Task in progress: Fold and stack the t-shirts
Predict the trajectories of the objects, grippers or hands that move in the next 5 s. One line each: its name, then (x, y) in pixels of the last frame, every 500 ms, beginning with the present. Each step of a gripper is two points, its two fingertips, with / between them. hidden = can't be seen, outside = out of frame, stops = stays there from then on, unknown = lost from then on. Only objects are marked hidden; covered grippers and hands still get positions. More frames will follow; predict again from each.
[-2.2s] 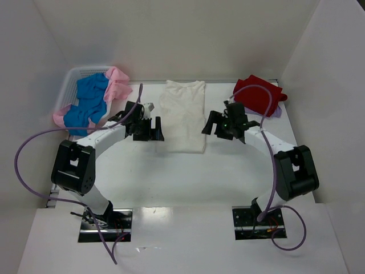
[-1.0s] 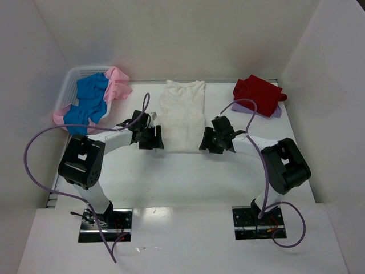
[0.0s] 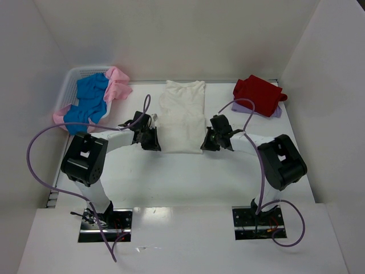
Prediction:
white t-shirt: (182, 117) (182, 124) (180, 128) (179, 128) (179, 125) (177, 122) (175, 119) (174, 118) stops
robot's left gripper: (160, 150)/(160, 150) (164, 158)/(164, 158) (159, 160)/(159, 160) (160, 137)/(160, 137) (157, 115)/(157, 115) (157, 107)/(157, 107) (150, 105)/(153, 104) (144, 90)/(156, 88) (163, 103)/(163, 103) (162, 108)/(162, 108) (161, 109)/(161, 108)
robot's right gripper: (201, 148)/(201, 148) (205, 152)/(205, 152) (207, 154)/(207, 154) (205, 130)/(205, 130) (200, 104)/(200, 104) (196, 99)/(196, 99) (193, 98)/(193, 98) (191, 86)/(203, 90) (190, 93)/(190, 93) (188, 106)/(188, 106) (192, 103)/(192, 103)

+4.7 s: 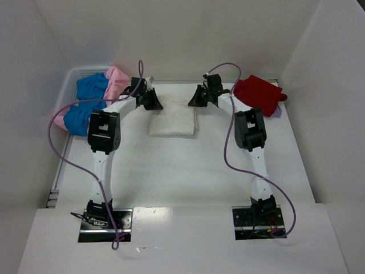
robot's left gripper: (162, 108)/(162, 108) (159, 108)/(162, 107) (169, 96)/(172, 96) (176, 131)/(176, 131) (176, 134)/(176, 134) (176, 122)/(176, 122) (165, 132)/(165, 132) (159, 135)/(159, 135) (151, 128)/(159, 126) (142, 124)/(156, 122) (138, 121)/(154, 119)
robot's right gripper: (189, 105)/(189, 105) (194, 98)/(194, 98) (188, 89)/(188, 89) (180, 116)/(180, 116) (187, 117)/(187, 117) (188, 110)/(188, 110) (184, 130)/(184, 130) (188, 135)/(188, 135) (198, 110)/(209, 112) (194, 117)/(207, 121) (189, 113)/(201, 117)

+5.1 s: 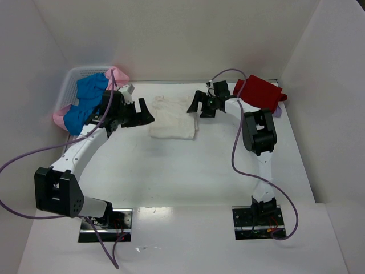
white t-shirt: (174, 118) (174, 118) (174, 118) (174, 118) (184, 113) (206, 104) (228, 91) (248, 90) (251, 94) (255, 95) (254, 97)
robot's left gripper: (138, 121)/(154, 119) (139, 123)/(154, 120) (139, 125)/(154, 123) (137, 126)/(152, 124) (136, 128)/(151, 126) (137, 128)/(152, 126) (139, 131)/(153, 128) (143, 134)/(156, 131) (144, 132)/(157, 129) stops
robot's right gripper: (187, 113)/(199, 117) (182, 111)/(193, 116) (185, 112)/(192, 117) (190, 117)/(190, 117) (196, 110)/(196, 110) (222, 96)/(222, 96) (240, 78)/(241, 78) (266, 81)/(266, 81) (272, 92)/(273, 92) (279, 89)/(279, 90) (272, 91)/(287, 101)

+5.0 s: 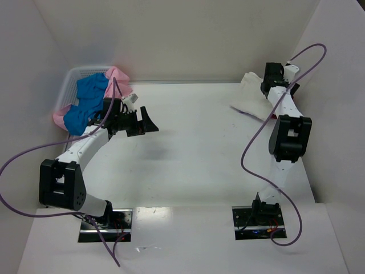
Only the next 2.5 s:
robot's left gripper: (145, 133)/(158, 129) (145, 131)/(158, 128) (145, 129)/(157, 126) (145, 129)/(157, 127) (144, 130)/(156, 127) (130, 105)/(147, 104)
robot's right gripper: (273, 91)/(287, 100) (253, 59)/(274, 63) (245, 47)/(268, 46) (260, 46)/(283, 47) (261, 59)/(284, 64) (257, 84)/(276, 91)

